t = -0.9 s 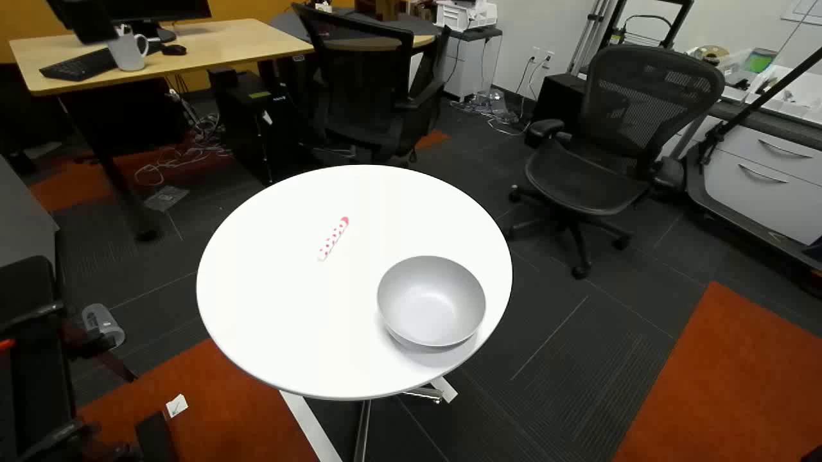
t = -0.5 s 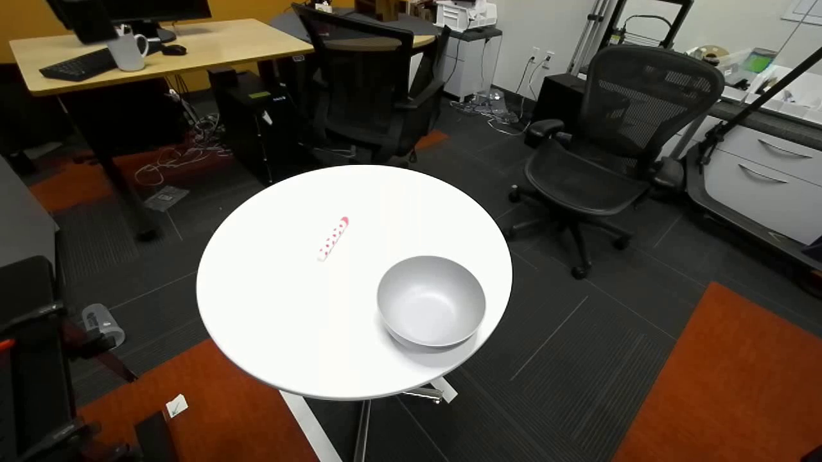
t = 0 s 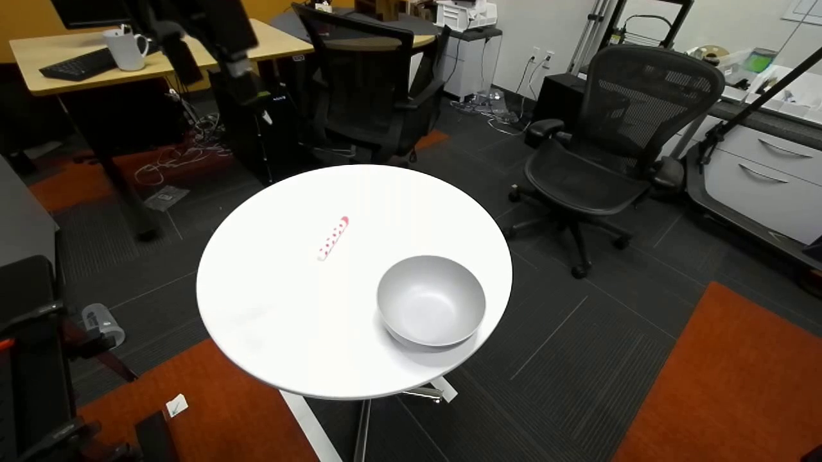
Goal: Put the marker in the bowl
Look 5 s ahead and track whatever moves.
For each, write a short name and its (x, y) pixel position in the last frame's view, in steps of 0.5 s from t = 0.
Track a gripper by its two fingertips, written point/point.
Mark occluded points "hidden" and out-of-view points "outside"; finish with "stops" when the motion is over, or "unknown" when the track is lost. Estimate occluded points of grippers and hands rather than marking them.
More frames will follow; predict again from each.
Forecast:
white marker with pink dots: (333, 239) (333, 239) (333, 239) (333, 239) (331, 239) (329, 239) (319, 235) (341, 212) (407, 193) (450, 232) (436, 268)
black robot gripper: (191, 82)/(250, 101) (243, 133)/(297, 150) (294, 183)/(343, 199) (304, 210)/(349, 224) (305, 223)/(345, 236) (305, 228)/(338, 237) (315, 232)/(328, 236) (341, 209)/(350, 213) (407, 189)/(418, 193) (454, 228)/(464, 235) (442, 262)/(453, 269)

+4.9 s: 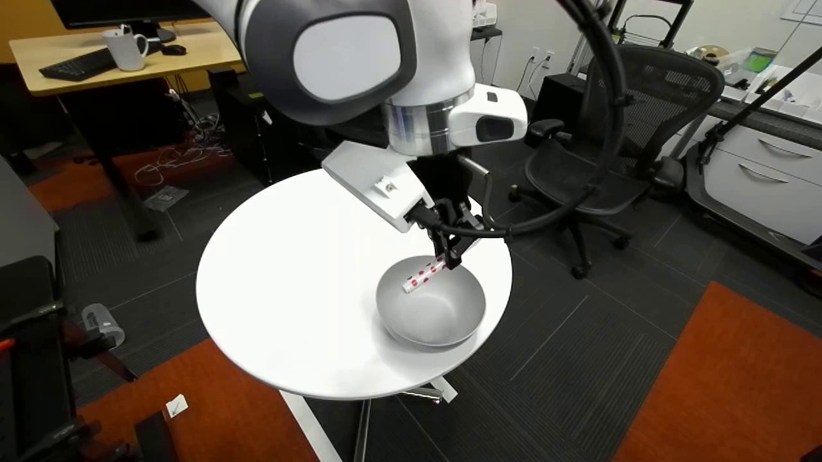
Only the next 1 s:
white marker with pink dots: (437, 266) (430, 282) (424, 299)
black robot gripper: (443, 262)/(452, 268) (437, 260)/(460, 274) (430, 259)/(467, 280)

